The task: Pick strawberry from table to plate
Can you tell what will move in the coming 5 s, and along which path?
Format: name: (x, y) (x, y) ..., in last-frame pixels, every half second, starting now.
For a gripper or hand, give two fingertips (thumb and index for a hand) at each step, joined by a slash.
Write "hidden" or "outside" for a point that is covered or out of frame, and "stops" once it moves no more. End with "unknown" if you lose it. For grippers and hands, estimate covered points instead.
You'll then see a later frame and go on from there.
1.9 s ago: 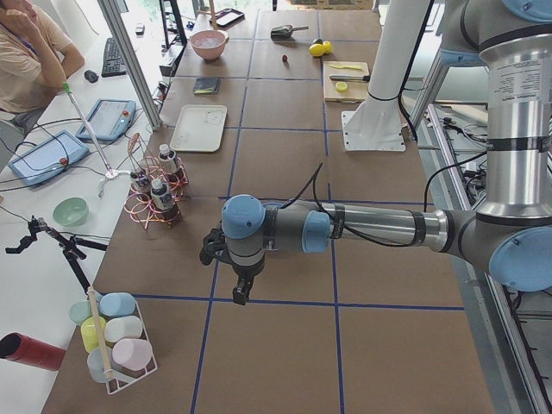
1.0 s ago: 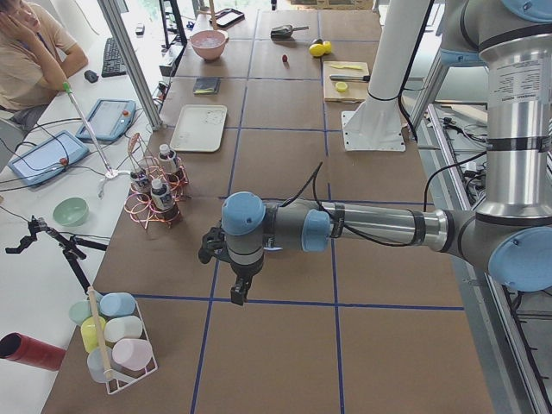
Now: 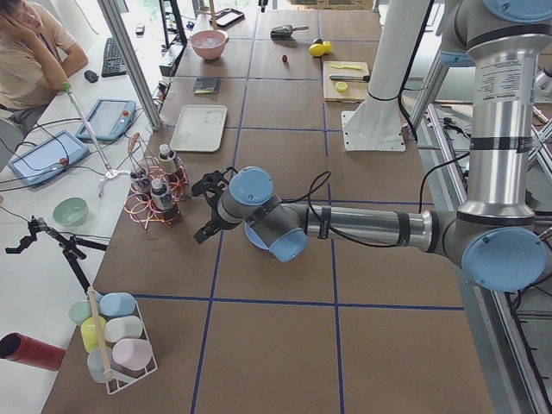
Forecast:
blue plate: (271, 227) (271, 227) (271, 227) (273, 223) (273, 195) (270, 152) (276, 131) (280, 126) stops
robot's left gripper: (205, 237)/(228, 220) (243, 248)/(256, 226) (262, 255)/(266, 240) (271, 252)/(273, 240) (271, 229)/(271, 228) (261, 178)/(261, 177) (270, 145)/(270, 144) (278, 143)/(278, 142) (276, 145)/(278, 136) (252, 151)/(261, 134) (202, 218)/(221, 201)

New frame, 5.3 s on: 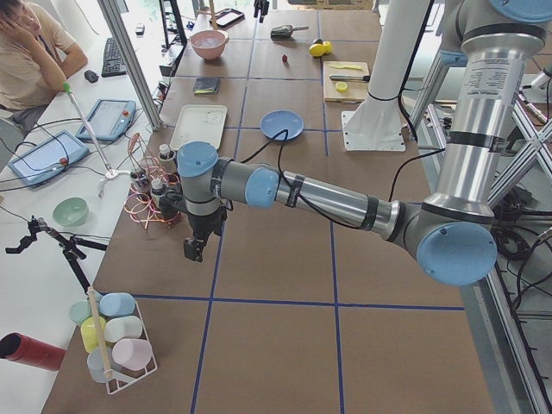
red strawberry: (285, 59) (285, 59) (285, 59) (285, 59) (285, 59) (282, 79) (279, 100) (277, 118) (281, 123) stops
hand on the left: (8, 22)/(3, 16) (7, 22)/(2, 16) (6, 21)/(2, 15) outside outside outside outside outside outside outside (52, 57)/(57, 63)
robot's left gripper: (200, 260)/(218, 236) (213, 287)/(226, 257) (214, 291)/(227, 261) (214, 291)/(227, 261) (214, 292)/(227, 262) (214, 291)/(227, 261) stops
robot's right gripper: (260, 25)/(255, 21) (271, 41)/(267, 35) (283, 55)/(279, 49) (286, 63)/(283, 57) (283, 63)/(282, 60) (270, 70)/(268, 68) (265, 97)/(264, 93) (277, 121)/(276, 117) (280, 125)/(280, 122) stops

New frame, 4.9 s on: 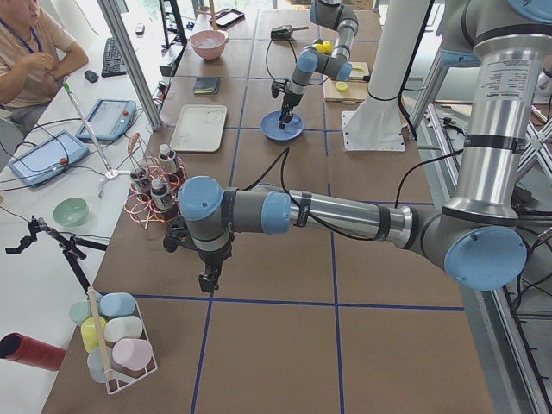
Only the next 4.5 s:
hand on the left: (52, 57)/(57, 66) (53, 58)/(56, 56) (48, 44)/(51, 37) (35, 31)/(36, 23) (25, 23)/(24, 14) (21, 24)/(20, 16) (17, 24)/(15, 17) (17, 25)/(16, 18) (22, 24)/(22, 17) (26, 23)/(29, 17)
robot's left gripper: (215, 287)/(228, 257) (215, 287)/(228, 257) (224, 293)/(235, 263) (227, 296)/(238, 265) stops
robot's right gripper: (280, 127)/(279, 121) (275, 118)/(274, 108) (249, 82)/(248, 73) (249, 38)/(244, 28) (268, 18)/(264, 8) (281, 16)/(278, 9) (281, 13)/(279, 7) stops

